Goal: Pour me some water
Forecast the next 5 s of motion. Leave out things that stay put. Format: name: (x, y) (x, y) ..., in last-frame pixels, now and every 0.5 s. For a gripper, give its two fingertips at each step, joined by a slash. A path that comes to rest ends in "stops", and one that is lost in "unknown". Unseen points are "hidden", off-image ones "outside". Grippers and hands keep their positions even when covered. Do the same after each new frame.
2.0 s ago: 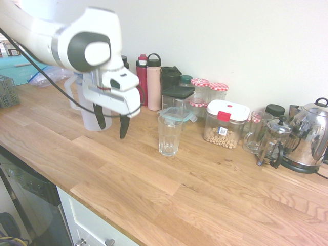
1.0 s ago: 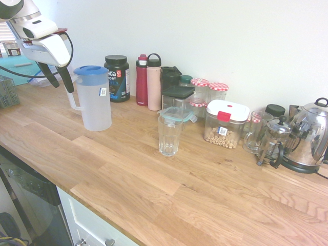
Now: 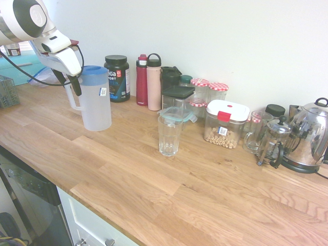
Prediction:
translucent pitcher with blue lid: (93, 98) (90, 98) (87, 99) (84, 97) (91, 85) (117, 85) (150, 93) (180, 107) (196, 133) (198, 152) (201, 145)
gripper: (80, 92)/(68, 87) (79, 91)/(73, 88) (78, 92)/(76, 91) (71, 86)/(69, 85) (88, 67)/(86, 67) (118, 69)/(115, 68) (156, 69)/(153, 69) (194, 86)/(191, 86) (207, 106)/(205, 106) (206, 125)/(203, 125) (202, 115)/(199, 116)

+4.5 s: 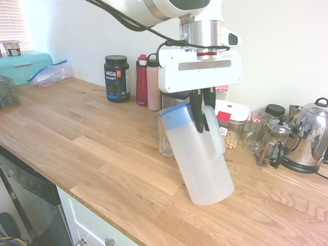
translucent pitcher with blue lid: (197, 152) (201, 145) (204, 138) (206, 132) (208, 130) (210, 128) (179, 83) (136, 49) (95, 68) (96, 81) (92, 86)
gripper: (205, 124)/(203, 125) (202, 115)/(200, 116) (207, 110)/(205, 111) (204, 102)/(202, 103) (207, 102)/(205, 103) (205, 100)/(203, 101) (194, 77)/(192, 78) (134, 18)/(131, 18) (82, 53)/(80, 53) (82, 74)/(80, 73) (78, 77)/(76, 77)

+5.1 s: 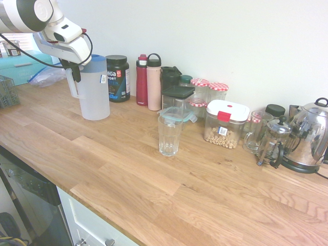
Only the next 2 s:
translucent pitcher with blue lid: (91, 87) (94, 91) stops
gripper: (78, 78)/(76, 77) (81, 84)/(80, 83) (84, 86)/(83, 85) (84, 94)/(80, 93) (60, 87)/(46, 85)

